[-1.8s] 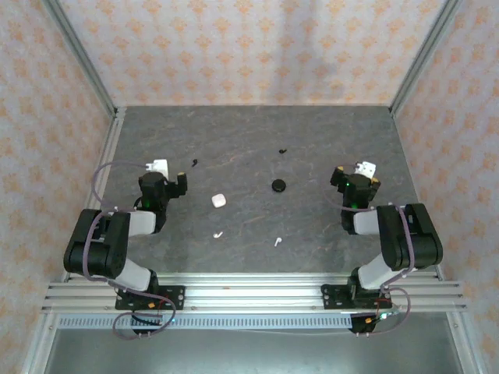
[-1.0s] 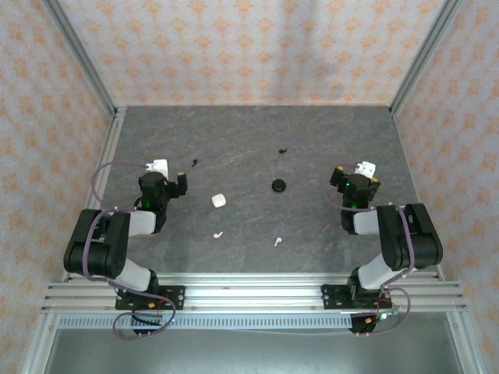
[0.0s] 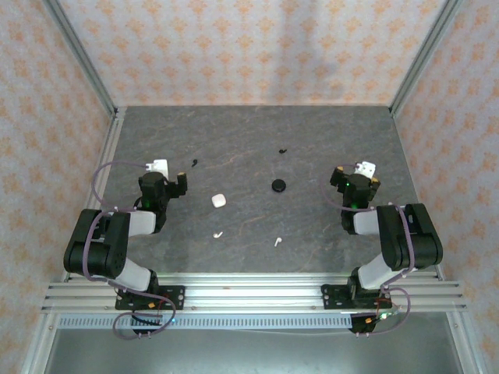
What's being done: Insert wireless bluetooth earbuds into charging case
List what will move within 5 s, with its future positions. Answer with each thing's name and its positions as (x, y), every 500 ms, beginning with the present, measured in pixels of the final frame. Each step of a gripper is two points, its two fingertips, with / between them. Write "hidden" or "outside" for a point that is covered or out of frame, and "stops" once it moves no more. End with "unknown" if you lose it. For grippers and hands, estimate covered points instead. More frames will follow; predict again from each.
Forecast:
white charging case: (218, 200) (218, 200) (218, 200) hidden hidden hidden (230, 197) (235, 190) (248, 185) (250, 185) (251, 183)
robot's left gripper: (152, 174)/(179, 173) (138, 155)/(167, 150) (160, 167)/(186, 171) (207, 184)/(219, 206) (212, 187)/(223, 207) (213, 197)/(221, 213) (217, 200)/(222, 209) (227, 189)/(232, 197) (242, 185)/(247, 193) stops
robot's right gripper: (339, 172)/(367, 174) (340, 169)/(368, 171) (305, 162)/(332, 163) (280, 182)/(304, 187) (281, 181)/(305, 187) (288, 189)/(312, 197) (287, 187)/(310, 195) (274, 183)/(291, 191) (254, 181)/(270, 187) (249, 183)/(261, 188) (250, 182)/(253, 183)

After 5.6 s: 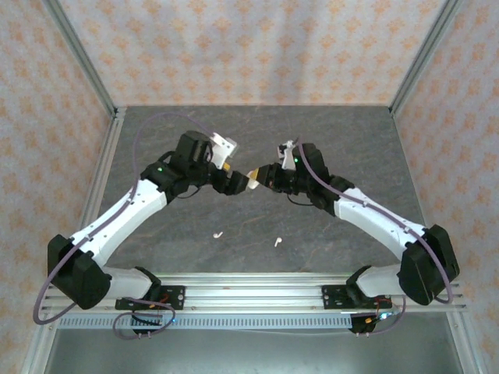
white charging case: (253, 180) (250, 176) (247, 172) (245, 169) (244, 167) (235, 163) (209, 163) (177, 173) (163, 179) stops
robot's left gripper: (230, 166)/(248, 179) (233, 165)/(242, 174) (239, 166)/(244, 173) (241, 169)/(245, 173) (243, 170)/(243, 171) (233, 168)/(233, 168) (202, 167)/(202, 168) (173, 180)/(173, 180) (161, 186)/(161, 186) (163, 187)/(164, 187) (166, 186)/(166, 186)
robot's right gripper: (253, 178)/(255, 178) (249, 168)/(251, 166) (246, 170)/(248, 168) (246, 167)/(247, 166) (247, 165)/(248, 164) (253, 159)/(258, 156) (250, 184)/(259, 183) (212, 235)/(220, 227) (213, 243)/(219, 232) (219, 234)/(225, 225) (228, 221)/(236, 215)

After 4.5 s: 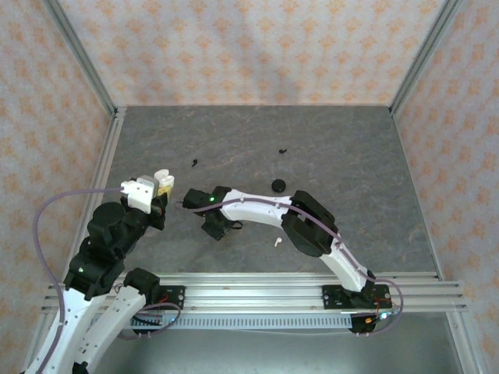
white charging case: (165, 180) (166, 180) (168, 180) (169, 183) (170, 184) (171, 185) (176, 186) (185, 185) (197, 177) (204, 172) (206, 169)
white earbud: hidden hidden (227, 228) (227, 228) (227, 228) (227, 229) (229, 224) (232, 213) hidden (226, 159) hidden
robot's left gripper: (163, 187)/(163, 187) (165, 186)/(166, 186) (166, 186)/(167, 186) (168, 189)/(168, 190) (169, 190)/(169, 190) (169, 190)/(170, 191) (173, 192)/(173, 193) (182, 192)/(183, 192) (195, 184)/(195, 184) (203, 178)/(204, 178) (205, 173)/(205, 173)
robot's right gripper: (218, 236)/(224, 226) (228, 221)/(236, 214) (223, 222)/(233, 221) (224, 227)/(234, 226) (224, 228)/(232, 227) (224, 228)/(231, 228) (226, 228)/(230, 228) (233, 209)/(236, 209) (235, 174)/(238, 174) (225, 155)/(227, 154) (208, 162)/(211, 160)

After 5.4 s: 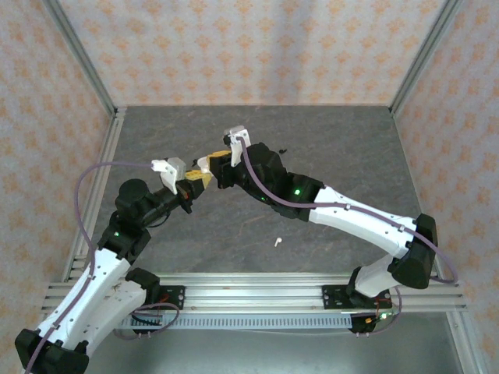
white charging case: (207, 168) (207, 168) (207, 168) (207, 166) (208, 166) (209, 166) (210, 167) (211, 168) (216, 171) (225, 177) (234, 183)
white earbud: hidden hidden hidden hidden hidden (212, 163) (213, 164) (213, 165) (219, 169) (229, 175) (238, 182)
robot's left gripper: (205, 173)/(206, 173) (206, 173)/(206, 173) (206, 173)/(206, 173) (205, 172)/(206, 172) (206, 172)/(206, 172) (206, 171)/(206, 171) (208, 173)/(208, 173) (209, 173)/(209, 174) (208, 173)/(209, 173) (220, 179)/(220, 179) (233, 191)/(233, 191)
robot's right gripper: (208, 160)/(211, 158) (208, 160)/(211, 158) (208, 161)/(210, 159) (207, 166)/(213, 162) (208, 161)/(221, 154) (217, 156)/(221, 155) (210, 160)/(213, 160) (209, 164)/(217, 162) (231, 158)/(240, 156) (268, 199)/(277, 199) (278, 233)/(286, 234)

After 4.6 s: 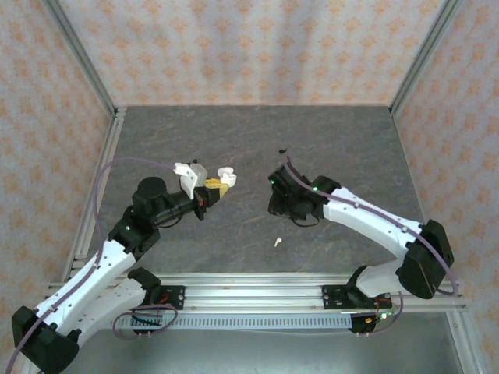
white charging case: (227, 178) (236, 185) (241, 176) (235, 176) (228, 177) (229, 179) (230, 180) (228, 181) (222, 181) (217, 179) (217, 179)
white earbud: (231, 176) (240, 184) (245, 175) (239, 175) (232, 176) (234, 178) (235, 179) (233, 181) (226, 180) (222, 179) (221, 178)
white earbud: (278, 242) (278, 242) (278, 242) hidden hidden (278, 242) hidden hidden hidden (261, 204) (261, 204)
robot's left gripper: (224, 183)/(224, 183) (233, 190)/(233, 190) (238, 180)/(238, 180) (234, 179)/(234, 179) (226, 183)/(226, 183) (228, 184)/(228, 185) (228, 185)/(228, 185) (227, 187)/(227, 187) (220, 186)/(220, 187) (215, 186)/(215, 186) (215, 186)/(215, 186)
robot's right gripper: (271, 211)/(280, 211) (277, 235)/(285, 236) (281, 247)/(287, 247) (278, 250)/(280, 250) (266, 243)/(268, 243) (267, 240)/(277, 240) (270, 247)/(279, 248) (272, 241)/(274, 241) (258, 211)/(259, 211) (256, 207)/(264, 204) (252, 199)/(262, 197)

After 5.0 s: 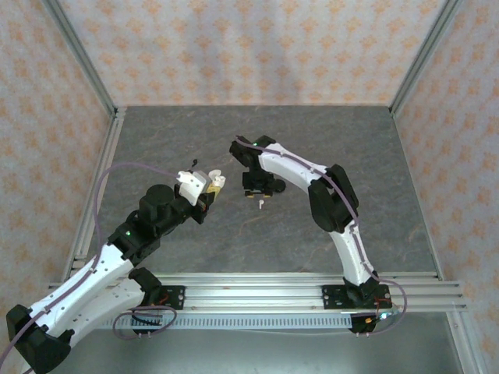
white charging case: (217, 179) (218, 182) (219, 182) (221, 184) (225, 183) (226, 173) (227, 165) (229, 165) stops
white earbud: (221, 178) (223, 181) (224, 181) (226, 184) (229, 183) (231, 173) (232, 164) stops
white earbud: (261, 204) (261, 204) (261, 204) (260, 202) (261, 188) (250, 168) (240, 152) (234, 157) (231, 161) stops
robot's left gripper: (215, 186)/(215, 186) (216, 188)/(216, 188) (217, 188)/(217, 188) (218, 191)/(218, 191) (222, 190)/(222, 190) (224, 178)/(224, 178) (225, 173)/(225, 173) (226, 172)/(226, 172) stops
robot's right gripper: (252, 199)/(262, 197) (255, 204)/(265, 202) (256, 206)/(262, 205) (260, 205)/(263, 205) (260, 183)/(261, 183) (253, 153)/(253, 153) (240, 150)/(240, 150) (235, 155)/(235, 155) (235, 159)/(235, 159) stops

